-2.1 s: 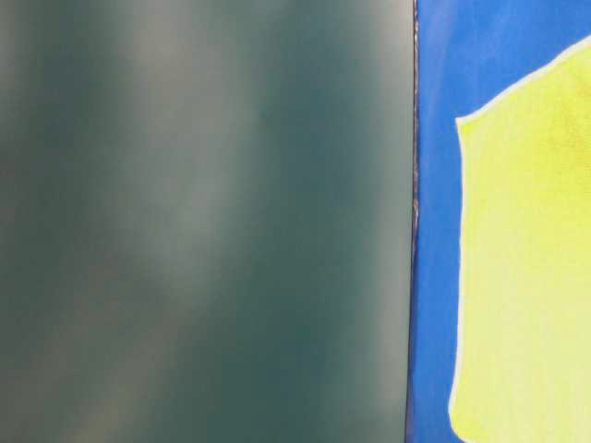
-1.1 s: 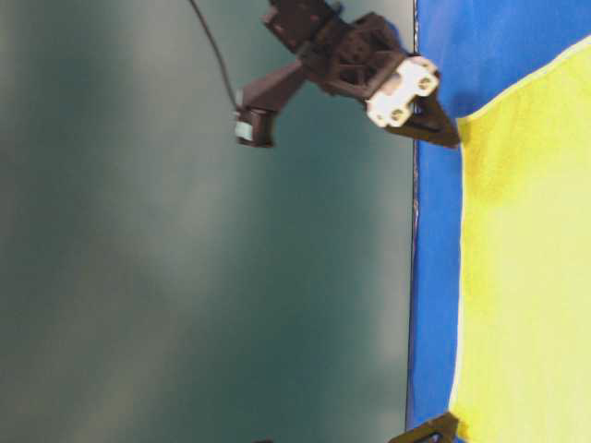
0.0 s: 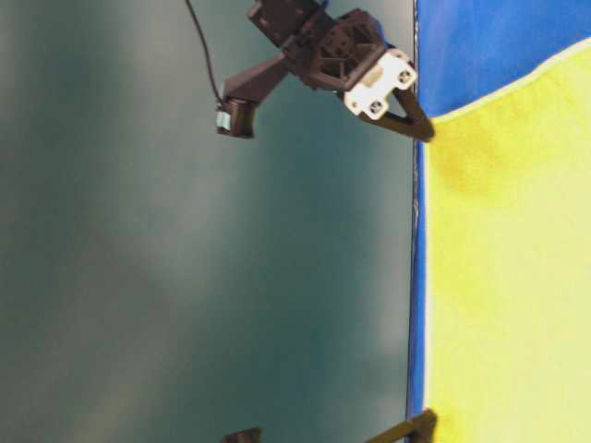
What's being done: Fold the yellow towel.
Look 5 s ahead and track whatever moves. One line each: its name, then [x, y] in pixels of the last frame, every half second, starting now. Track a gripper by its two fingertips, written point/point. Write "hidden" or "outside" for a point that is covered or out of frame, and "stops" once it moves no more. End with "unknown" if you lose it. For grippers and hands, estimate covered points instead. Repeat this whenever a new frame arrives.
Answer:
yellow towel: [519, 262] [515, 262] [553, 251] [563, 244] [565, 244] [565, 247] [565, 247] [559, 248] [523, 253] [487, 257] [454, 253]
right gripper: [429, 139]/[432, 136] [421, 135]/[425, 130] [495, 90]/[500, 85] [556, 63]/[562, 54] [524, 74]/[539, 63] [465, 96]/[491, 84] [509, 96]/[524, 86] [535, 95]/[541, 88] [461, 96]/[466, 90] [386, 97]/[391, 91] [332, 110]/[336, 104]
left gripper: [429, 411]/[435, 416] [432, 426]/[439, 432] outside outside outside outside outside outside outside outside outside

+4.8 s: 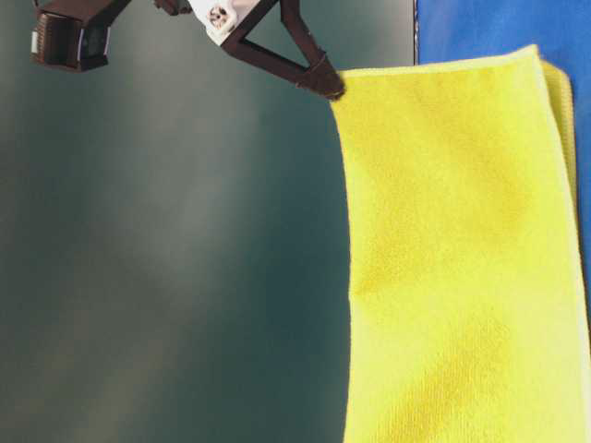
yellow towel: [464, 260] [438, 241] [450, 180] [468, 93] [497, 39] [520, 97] [524, 147] [526, 159] [530, 179] stops
right gripper: [338, 98]/[343, 92] [320, 131]/[325, 126] [314, 162]/[318, 158] [322, 117]/[325, 112] [336, 70]/[340, 65] [360, 156]/[364, 151] [381, 207]/[386, 201] [372, 202]/[377, 196] [344, 177]/[348, 171] [305, 89]/[311, 84] [298, 17]/[305, 12]
left gripper: outside [344, 311]/[356, 319] [358, 189]/[372, 198] [365, 49]/[380, 54] [428, 0]/[444, 0] [528, 94]/[542, 100] [556, 184]/[584, 201] [529, 230]/[582, 264] [468, 308]/[531, 357] [331, 410]/[342, 424] outside

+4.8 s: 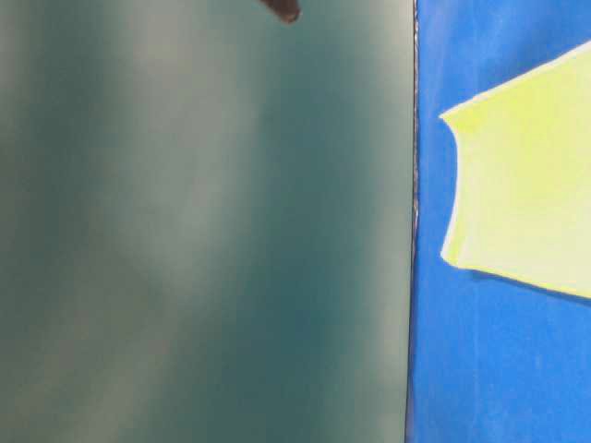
yellow towel: [530, 179] [530, 179] [530, 179] [530, 179] [534, 182] [533, 185] [519, 185] [505, 186] [498, 186] [531, 182] [553, 179]
right gripper: [292, 21]/[298, 17] [311, 31]/[319, 26] [339, 76]/[345, 71] [438, 127]/[445, 120] [474, 134]/[479, 124] [471, 133]/[476, 126] [441, 129]/[445, 123] [410, 124]/[414, 119] [398, 119]/[403, 113] [493, 106]/[499, 98] [513, 86]/[520, 77]
left gripper: outside outside [291, 374]/[306, 382] [418, 258]/[427, 265] [468, 245]/[477, 251] [464, 245]/[471, 250] [441, 254]/[448, 260] [417, 263]/[425, 270] [414, 273]/[422, 281] [519, 285]/[525, 292] [587, 293]/[589, 299]

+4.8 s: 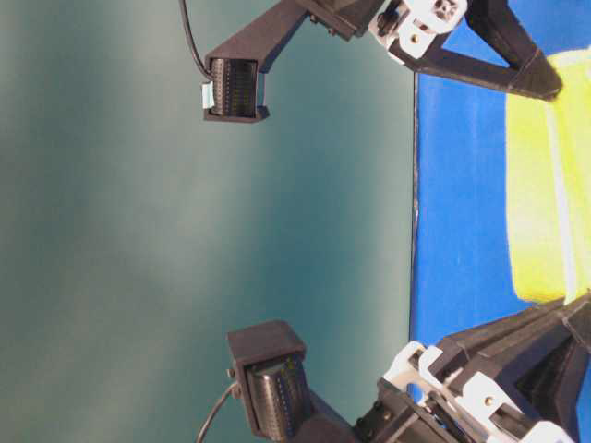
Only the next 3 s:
right gripper: [554, 98]/[561, 89] [439, 65]/[447, 56] [324, 33]/[334, 24] outside outside outside outside

